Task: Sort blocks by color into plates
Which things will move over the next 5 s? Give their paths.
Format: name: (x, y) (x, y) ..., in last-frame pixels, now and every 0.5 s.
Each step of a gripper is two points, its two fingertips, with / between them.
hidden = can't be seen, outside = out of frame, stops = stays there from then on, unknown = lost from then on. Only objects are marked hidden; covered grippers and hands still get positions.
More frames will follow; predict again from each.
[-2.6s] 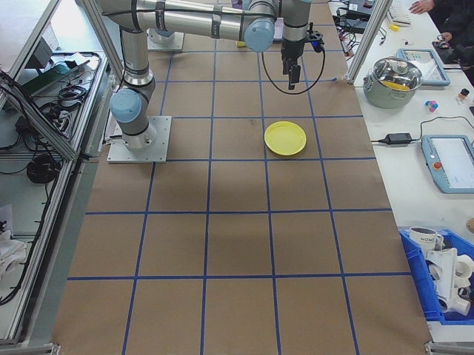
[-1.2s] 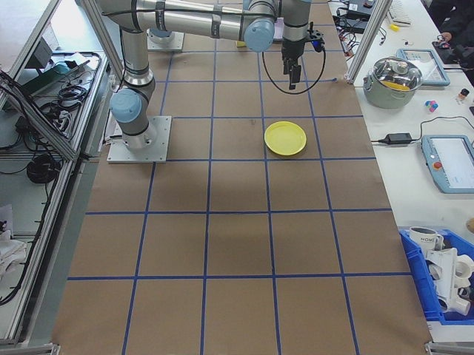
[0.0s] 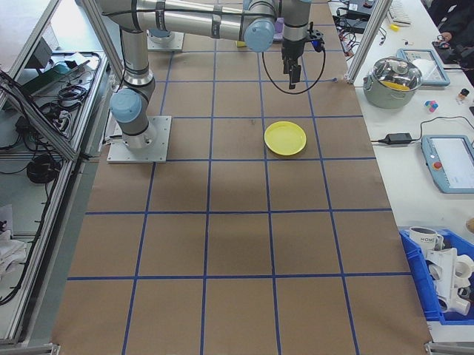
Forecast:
yellow block: (241, 41) (241, 41) (241, 41) (241, 41) (241, 41) (241, 41) hidden hidden hidden (246, 41) (243, 52)

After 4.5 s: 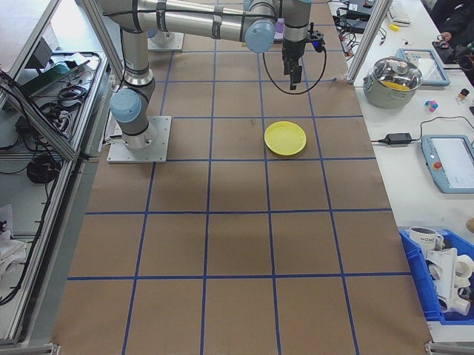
yellow block: (247, 40) (243, 51) (240, 62) (236, 73) (239, 80) (245, 86) (250, 91) stops
left gripper: outside outside outside (233, 76)/(236, 69) (236, 83)/(238, 76) (242, 88)/(244, 82) (249, 92)/(250, 86) (249, 77)/(251, 71) outside outside outside
right gripper: (293, 89)/(292, 82) (294, 92)/(292, 85) (294, 94)/(293, 87) (295, 97)/(293, 89) (295, 97)/(293, 90) (293, 98)/(292, 90) (291, 98)/(290, 91) (289, 92)/(288, 85) (282, 86)/(281, 80) (271, 80)/(271, 74) (260, 76)/(261, 70)

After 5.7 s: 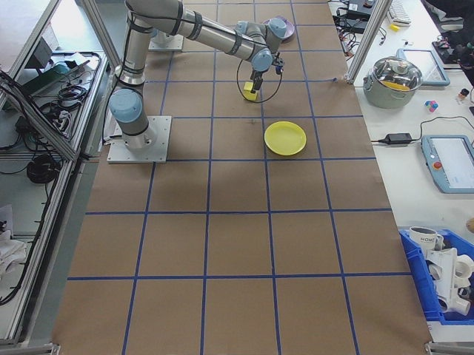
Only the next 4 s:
yellow block: (250, 91) (250, 91) (255, 88) (267, 95) (283, 114) (291, 127) (293, 135) stops
right gripper: (253, 93)/(253, 87) (252, 95)/(252, 89) (255, 92)/(256, 86) (268, 98)/(268, 92) (284, 117)/(284, 111) (292, 128)/(293, 122) (294, 133)/(294, 127) (288, 119)/(288, 112) (278, 91)/(277, 84)

